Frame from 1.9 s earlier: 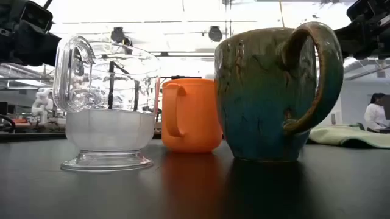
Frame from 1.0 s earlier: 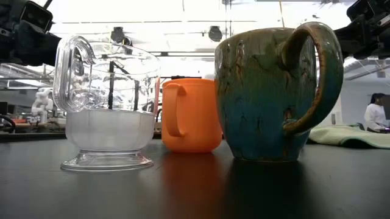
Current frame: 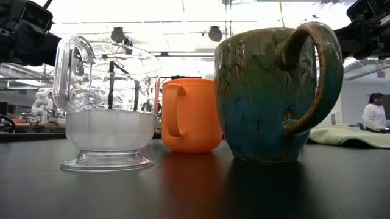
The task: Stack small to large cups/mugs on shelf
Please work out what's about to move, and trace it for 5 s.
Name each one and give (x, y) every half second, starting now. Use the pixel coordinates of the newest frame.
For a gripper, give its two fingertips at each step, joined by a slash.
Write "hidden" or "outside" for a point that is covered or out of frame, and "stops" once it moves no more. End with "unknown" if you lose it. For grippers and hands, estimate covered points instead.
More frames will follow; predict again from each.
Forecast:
left gripper: (83, 54)/(80, 72) (83, 54)/(80, 72) (83, 54)/(80, 72) (83, 54)/(80, 72) (83, 54)/(80, 72) (83, 50)/(80, 70) (80, 41)/(82, 64) (76, 22)/(80, 48) (84, 5)/(85, 34) (112, 0)/(102, 33) (119, 22)/(125, 30)

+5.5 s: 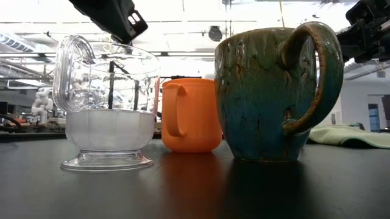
clear footed mug: (108, 105) (108, 105) (108, 105) (108, 105) (108, 105) (108, 105) (108, 105) (108, 105) (103, 94) (95, 77) (92, 61)
left gripper: (126, 44)/(147, 28) (126, 52)/(150, 34) (127, 59)/(153, 40) (127, 66)/(157, 46) (136, 72)/(157, 47) (140, 82)/(156, 53) (137, 100)/(156, 61) (141, 96)/(161, 61) (139, 86)/(163, 56) (135, 72)/(164, 48) (129, 60)/(156, 43)

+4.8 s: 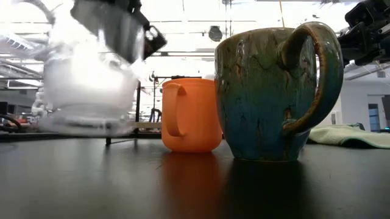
clear footed mug: (90, 67) (96, 52) (103, 37) (118, 30) (135, 26) (149, 16) (154, 40) (158, 63) (160, 77) (159, 90) (155, 99)
left gripper: (133, 63)/(165, 44) (122, 54)/(142, 41) (112, 46)/(120, 38) (120, 35)/(120, 35) (132, 24)/(126, 32) (151, 19)/(147, 20) (157, 40)/(153, 40) (162, 60)/(159, 58) (164, 71)/(161, 69) (163, 82)/(160, 79) (159, 89)/(156, 86)

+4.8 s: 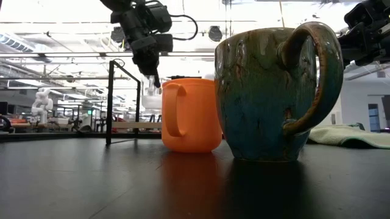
left gripper: (159, 88)/(157, 85) (158, 93)/(155, 90) (158, 96)/(154, 93) (158, 97)/(153, 92) (157, 97)/(152, 91) (150, 63)/(145, 60) (135, 38)/(129, 39) (120, 50)/(107, 61) (108, 61)/(92, 79) (101, 66)/(87, 84) (101, 66)/(86, 85)
right gripper: (302, 60)/(308, 75) (302, 60)/(308, 75) (302, 60)/(308, 75) (302, 60)/(308, 75) (302, 60)/(308, 75) (302, 60)/(308, 75) (302, 60)/(308, 75) (301, 56)/(308, 71) (301, 50)/(307, 67) (301, 45)/(307, 62) (303, 36)/(304, 53)

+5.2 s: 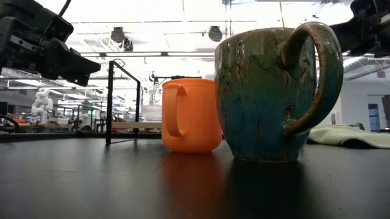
right gripper: (304, 32)/(303, 49) (298, 14)/(291, 24) (260, 9)/(264, 18) (223, 6)/(218, 21) (191, 14)/(187, 31) (188, 34)/(185, 44) (183, 67)/(187, 52) (187, 78)/(191, 69) (189, 88)/(194, 83) (188, 91)/(193, 86) (187, 96)/(191, 92)

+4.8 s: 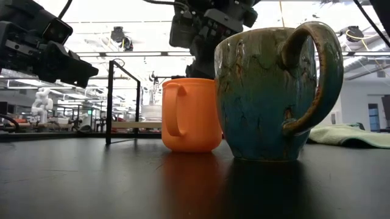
orange plastic mug: (192, 115) (192, 115) (192, 108) (183, 87) (179, 48) (201, 27) (221, 23) (223, 25) (218, 26) (217, 36) (211, 67)
right gripper: (187, 95)/(192, 90) (186, 98)/(190, 96) (186, 95)/(189, 93) (183, 78)/(186, 78) (185, 43)/(188, 43) (207, 28)/(210, 29) (225, 25)/(228, 27) (228, 27)/(231, 29) (225, 29)/(228, 31) (223, 38)/(226, 39) (216, 66)/(219, 66)

